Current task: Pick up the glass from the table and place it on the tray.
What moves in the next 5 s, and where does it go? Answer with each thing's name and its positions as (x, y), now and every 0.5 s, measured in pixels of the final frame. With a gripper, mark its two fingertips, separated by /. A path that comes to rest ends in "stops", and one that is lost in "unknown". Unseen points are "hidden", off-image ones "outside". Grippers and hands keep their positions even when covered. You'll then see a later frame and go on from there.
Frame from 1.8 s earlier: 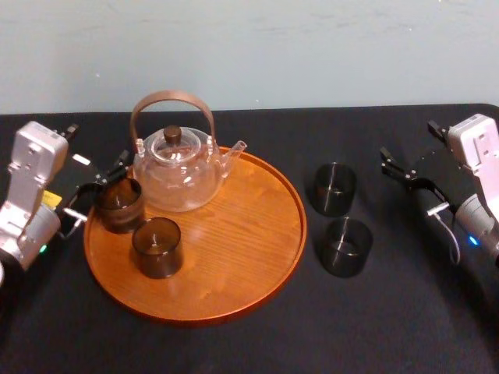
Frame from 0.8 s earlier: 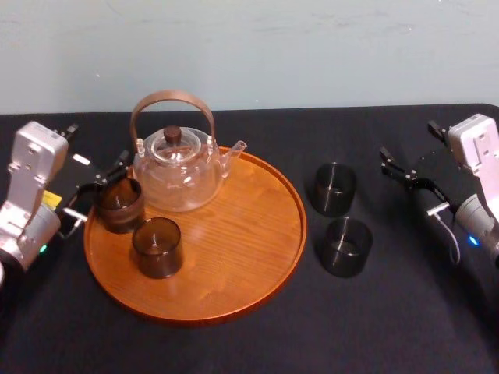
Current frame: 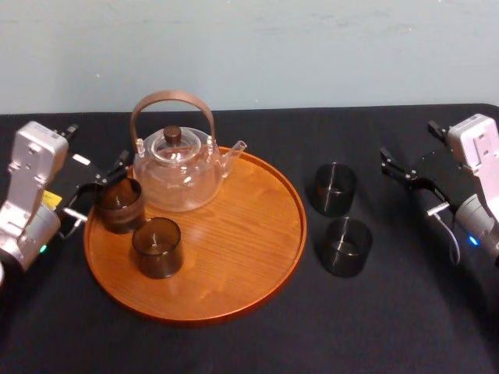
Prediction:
robot's right gripper: (385, 148)/(430, 125) (385, 150)/(429, 126) (378, 179)/(419, 152) (375, 225)/(408, 192) (369, 249)/(399, 215) (357, 259)/(385, 225) (346, 260)/(373, 227) (335, 252)/(362, 220) (329, 249)/(356, 217) stops

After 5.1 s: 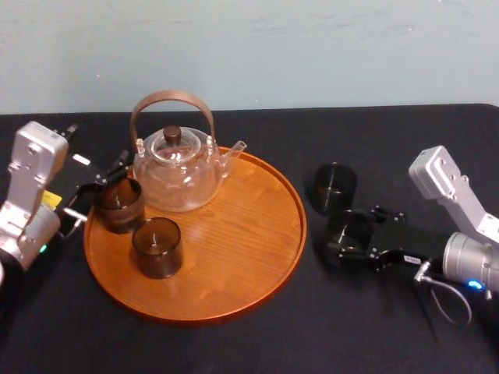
smoky glass cup: (349, 239) (325, 212) (284, 206) (245, 222) (241, 239) (240, 247) stops
robot's right gripper: (332, 243)/(356, 214) (314, 214)/(337, 181) (264, 212)/(285, 176) (229, 231)/(247, 193) (226, 249)/(243, 213) (225, 257)/(243, 221) (226, 258)/(244, 222) (225, 260)/(245, 221) (237, 252)/(256, 212) (281, 255)/(300, 214) (333, 216)/(360, 184)

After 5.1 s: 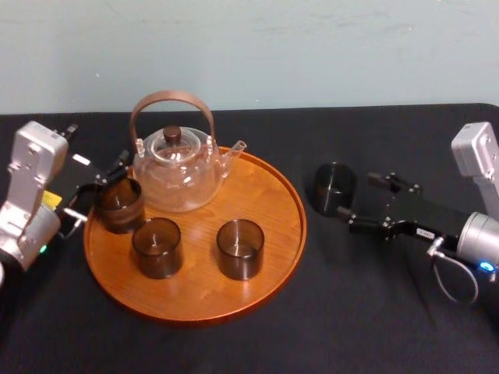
smoky glass cup: (334, 189) (334, 189) (334, 189) (334, 188) (332, 188) (333, 187) (335, 186) (326, 170) (295, 165) (273, 174) (265, 187)
robot's right gripper: (340, 207)/(370, 178) (350, 197)/(383, 174) (336, 201)/(367, 179) (324, 192)/(355, 171) (313, 191)/(343, 169) (315, 189)/(342, 169) (317, 188)/(344, 169) (317, 172)/(344, 150) (278, 167)/(303, 140) (248, 182)/(271, 154) (241, 201)/(262, 173)

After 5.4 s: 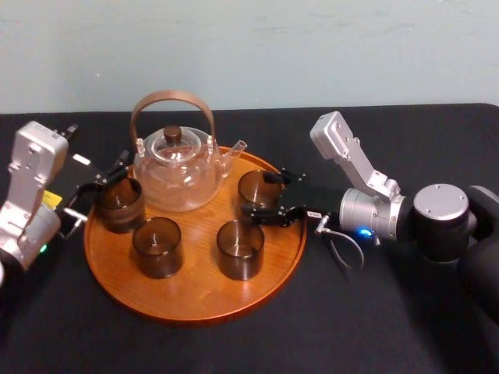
robot's right gripper: (243, 204)/(264, 176) (243, 205)/(265, 176) (243, 206)/(266, 175) (248, 205)/(271, 175) (276, 210)/(298, 177) (317, 193)/(343, 163) (350, 175)/(385, 154) (359, 180)/(398, 162) stops

